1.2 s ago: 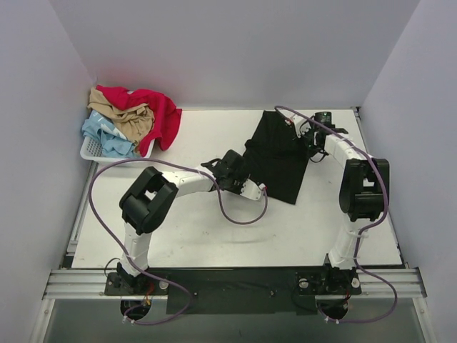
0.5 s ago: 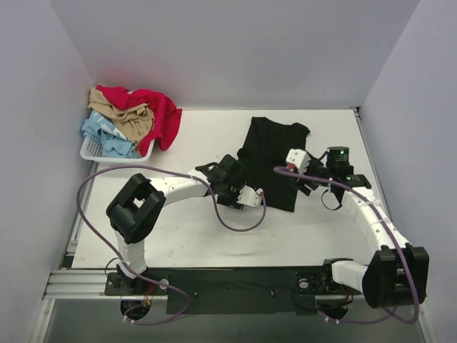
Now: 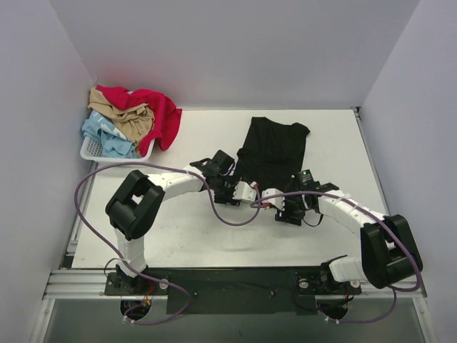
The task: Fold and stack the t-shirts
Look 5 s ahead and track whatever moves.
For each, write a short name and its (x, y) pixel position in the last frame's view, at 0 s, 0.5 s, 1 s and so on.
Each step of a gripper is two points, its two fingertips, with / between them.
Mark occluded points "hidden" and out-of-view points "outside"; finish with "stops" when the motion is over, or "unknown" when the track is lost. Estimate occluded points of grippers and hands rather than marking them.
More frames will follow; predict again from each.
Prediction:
black printed t-shirt: (271, 163) (271, 163) (261, 186) (249, 204) (249, 207) (252, 197) (251, 192) (247, 192) (247, 195) stops
robot's left gripper: (234, 188)/(231, 202) (233, 195)/(233, 195) (218, 212)/(218, 212) (203, 224)/(203, 224) (215, 182)/(215, 182) (228, 156)/(228, 156) (226, 158)/(226, 158) (217, 152)/(221, 159) (220, 193)/(220, 194) (214, 193)/(216, 195) (228, 201)/(229, 202)
robot's right gripper: (285, 220)/(285, 208) (287, 208)/(287, 208) (278, 231)/(278, 231) (273, 240)/(273, 240) (284, 203)/(284, 203) (288, 182)/(288, 182) (285, 180)/(285, 180) (294, 155)/(296, 155) (269, 207)/(269, 207) (274, 204)/(274, 204) (268, 217)/(268, 217)

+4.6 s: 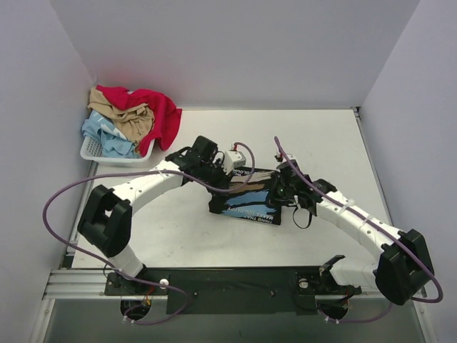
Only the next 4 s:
black printed t-shirt: (247, 195) (245, 197) (240, 198) (238, 198) (229, 201) (186, 215) (130, 229) (115, 229) (113, 229)
robot's left gripper: (226, 191)/(228, 193) (224, 206)/(225, 207) (211, 197)/(216, 204) (202, 183)/(214, 186) (211, 191)/(211, 191) (154, 212)/(154, 212) (100, 219)/(100, 219) (67, 207)/(84, 223) (87, 173)/(109, 185)
robot's right gripper: (268, 199)/(268, 199) (269, 218)/(269, 218) (279, 193)/(289, 196) (266, 191)/(275, 193) (270, 194)/(279, 197) (272, 193)/(293, 194) (277, 193)/(301, 190) (282, 194)/(307, 189) (286, 192)/(311, 188)

